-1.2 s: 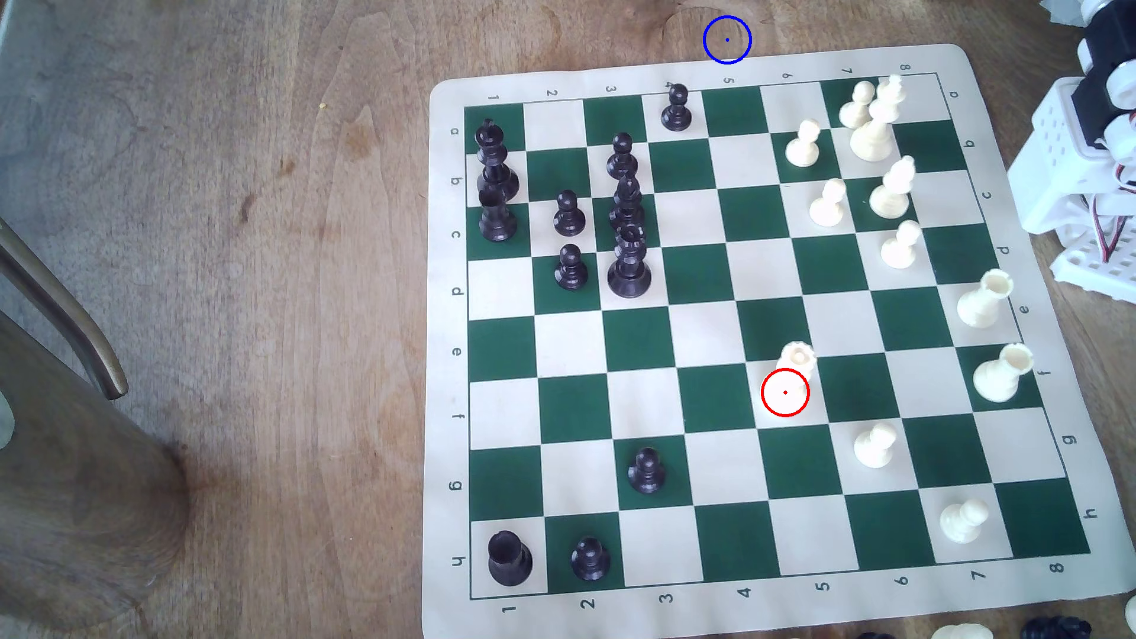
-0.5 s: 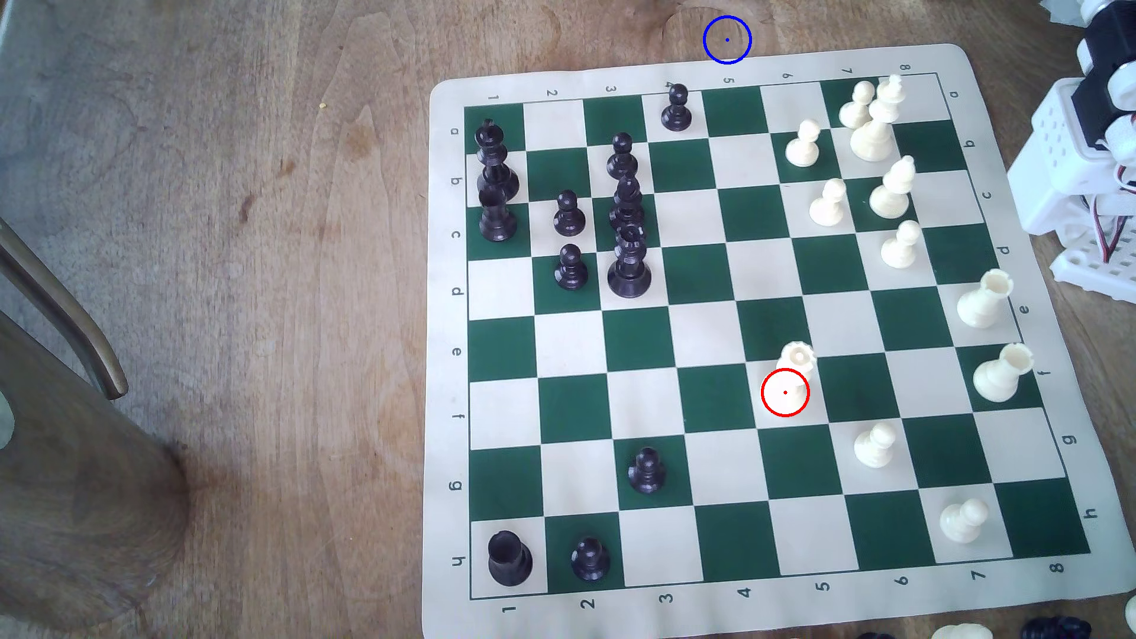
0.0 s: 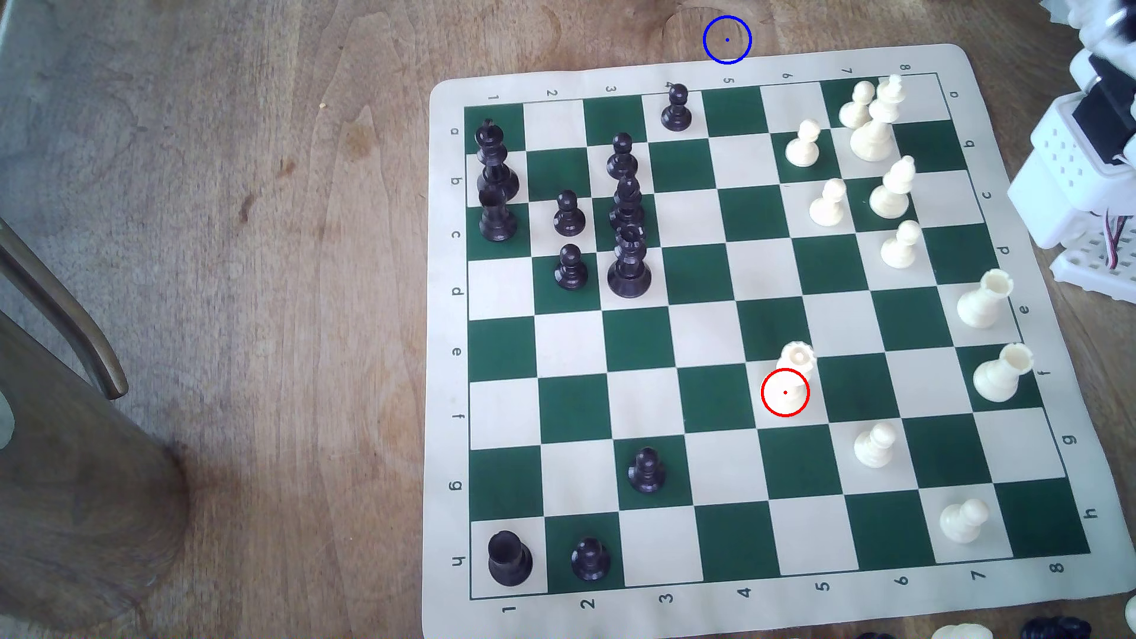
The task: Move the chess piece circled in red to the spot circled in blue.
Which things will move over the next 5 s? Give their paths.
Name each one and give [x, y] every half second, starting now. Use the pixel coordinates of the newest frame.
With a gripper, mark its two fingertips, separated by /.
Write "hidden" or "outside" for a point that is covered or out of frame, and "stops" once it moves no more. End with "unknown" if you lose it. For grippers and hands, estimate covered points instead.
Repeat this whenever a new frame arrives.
white chess queen: [790, 378] [790, 378] [790, 378] [790, 378] [790, 378] [790, 378] [790, 378] [790, 378] [790, 378] [790, 326] [779, 242]
gripper: outside [846, 241]/[842, 237] [858, 360]/[840, 336] [815, 370]/[801, 339] [805, 353]/[790, 308] [807, 367]/[794, 330] [803, 384]/[792, 350] [793, 390]/[784, 362] [797, 387]/[789, 361] [813, 377]/[809, 364] [759, 201]/[759, 189]

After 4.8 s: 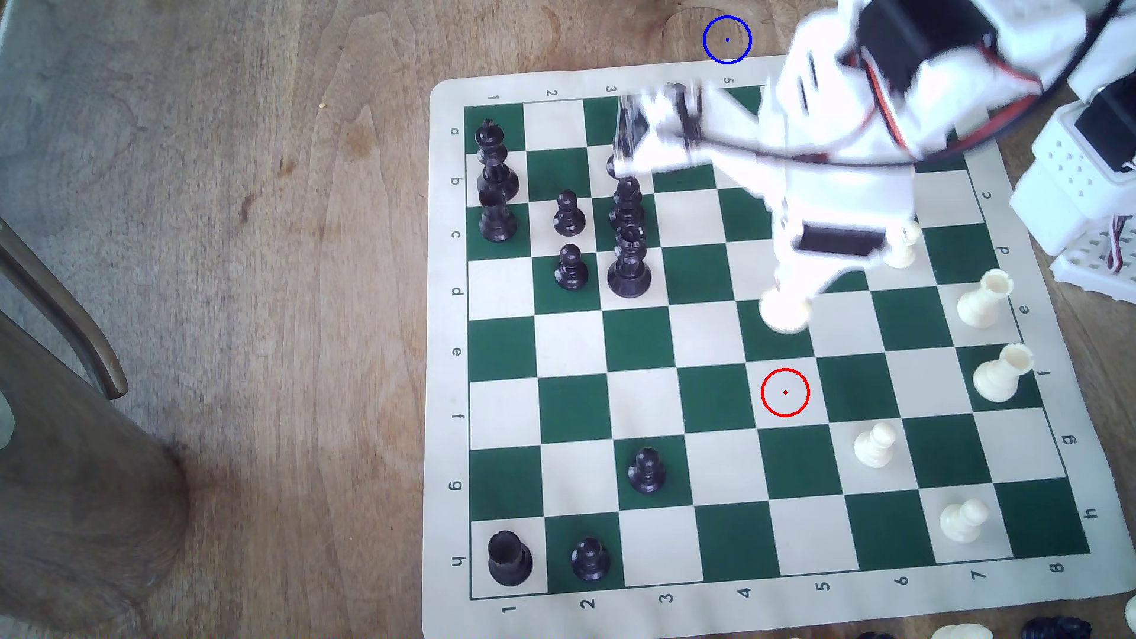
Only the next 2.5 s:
white chess queen: [790, 295] [762, 164] [735, 33] [728, 18] stops
gripper: [792, 307]/[789, 293] [737, 30]/[740, 21] outside outside [711, 3]/outside [709, 4]/outside

